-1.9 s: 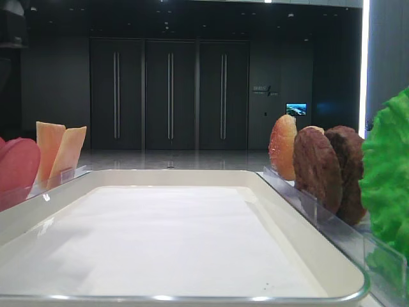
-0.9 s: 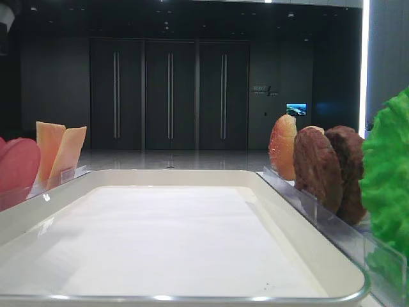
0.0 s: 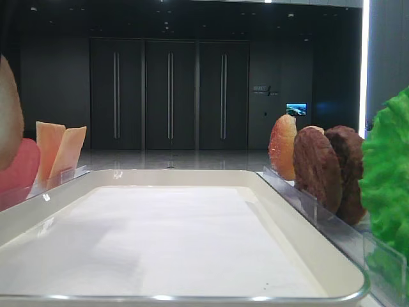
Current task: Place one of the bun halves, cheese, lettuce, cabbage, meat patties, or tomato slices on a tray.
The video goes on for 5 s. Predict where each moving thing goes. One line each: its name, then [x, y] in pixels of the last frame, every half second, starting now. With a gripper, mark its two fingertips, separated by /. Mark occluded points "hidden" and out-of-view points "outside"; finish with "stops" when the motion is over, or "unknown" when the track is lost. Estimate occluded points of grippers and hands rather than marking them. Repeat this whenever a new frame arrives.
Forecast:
toasted bun half: [2, 112] [36, 75] [82, 98] [132, 133] [146, 173] [150, 200] [155, 201] [152, 205] [143, 215] [135, 224] [134, 226]
black gripper: outside [43, 45]/[13, 78] [85, 69]/[56, 97] [131, 103]/[102, 126] [144, 141]/[117, 161] [147, 170]/[121, 189] [151, 171]/[126, 190] [152, 170]/[118, 197] [149, 173]/[102, 211] [147, 175]/[87, 224] [136, 170]/[81, 219]

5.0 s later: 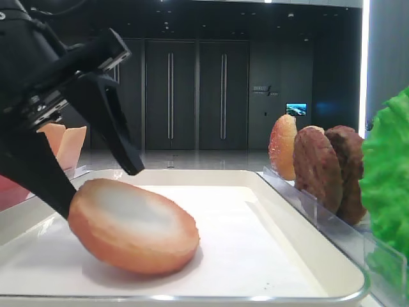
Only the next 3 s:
toasted bun half: [134, 226] [127, 251] stops
black gripper: [136, 170]/[81, 219] [115, 139]/[51, 178] outside outside outside outside outside

